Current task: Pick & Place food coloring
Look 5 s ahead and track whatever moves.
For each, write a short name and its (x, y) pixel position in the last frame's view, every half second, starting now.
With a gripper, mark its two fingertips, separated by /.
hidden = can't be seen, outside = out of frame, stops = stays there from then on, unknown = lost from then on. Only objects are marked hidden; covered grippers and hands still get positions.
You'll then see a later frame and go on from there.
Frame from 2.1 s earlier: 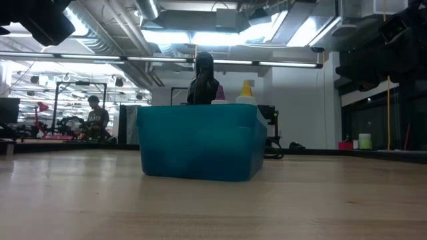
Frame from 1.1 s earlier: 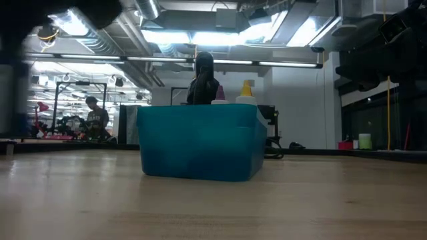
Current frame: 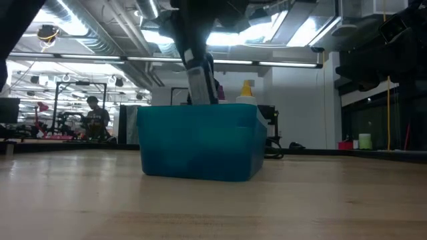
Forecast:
blue-capped food coloring bottle: (199, 85) (212, 107) (222, 124) stops
robot's left gripper: (189, 66)/(196, 60) (199, 98)/(206, 95) (201, 101)/(210, 97) (162, 66)/(178, 60) (81, 64)/(97, 64) outside/(6, 56) outside/(1, 55) outside/(31, 17) outside outside/(42, 86) outside/(34, 130)

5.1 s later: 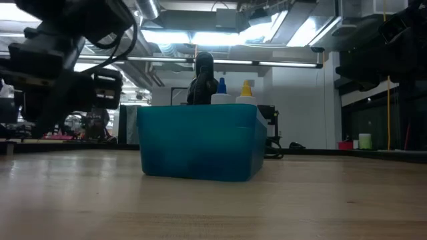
robot's left gripper: outside/(35, 132) outside/(23, 145) (12, 159)/(73, 145) outside/(19, 149) outside outside outside outside outside outside outside

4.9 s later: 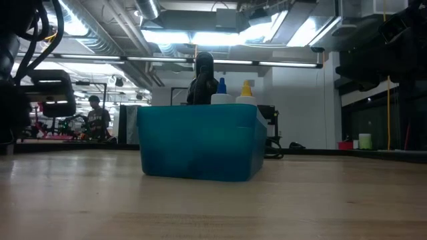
teal plastic bin: (202, 142) (202, 142) (202, 142) (202, 142) (202, 142) (202, 142) (202, 142) (202, 142) (199, 142) (193, 142) (187, 142)
blue-capped food coloring bottle: (222, 124) (222, 124) (222, 124) (222, 124) (222, 124) (222, 124) (222, 124) (222, 124) (219, 124) (213, 124) (208, 124)
green food coloring bottle: hidden hidden hidden (125, 97) (152, 81) (183, 73) (201, 95) (199, 117) hidden hidden hidden
yellow-capped food coloring bottle: (246, 125) (246, 125) (246, 125) (246, 125) (246, 125) (246, 125) (246, 125) (246, 125) (243, 125) (237, 125) (232, 125)
robot's left gripper: outside outside outside (84, 141)/(93, 136) (153, 76)/(154, 69) (195, 54)/(193, 49) (222, 82)/(219, 80) (208, 111)/(205, 110) (203, 122)/(200, 122) (203, 136)/(200, 136) (197, 131)/(193, 130)

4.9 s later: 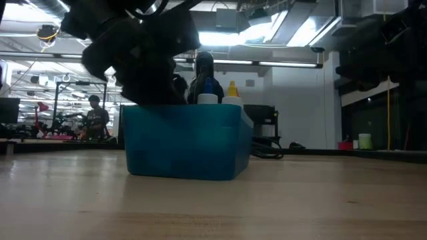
robot's left gripper: (199, 132)/(195, 131) (205, 76)/(203, 63) (131, 26)/outside outside outside outside outside outside outside outside outside

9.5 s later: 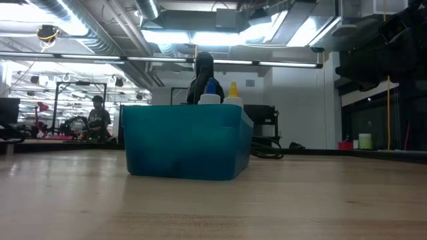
pink-capped food coloring bottle: hidden hidden hidden (168, 22) (183, 66) (184, 99) (182, 120) (180, 127) stops
robot's left gripper: outside outside outside outside (198, 48)/(199, 43) (197, 80)/(198, 77) (197, 101)/(198, 99) (198, 103)/(199, 99) (194, 71)/(194, 60) (166, 17)/outside outside

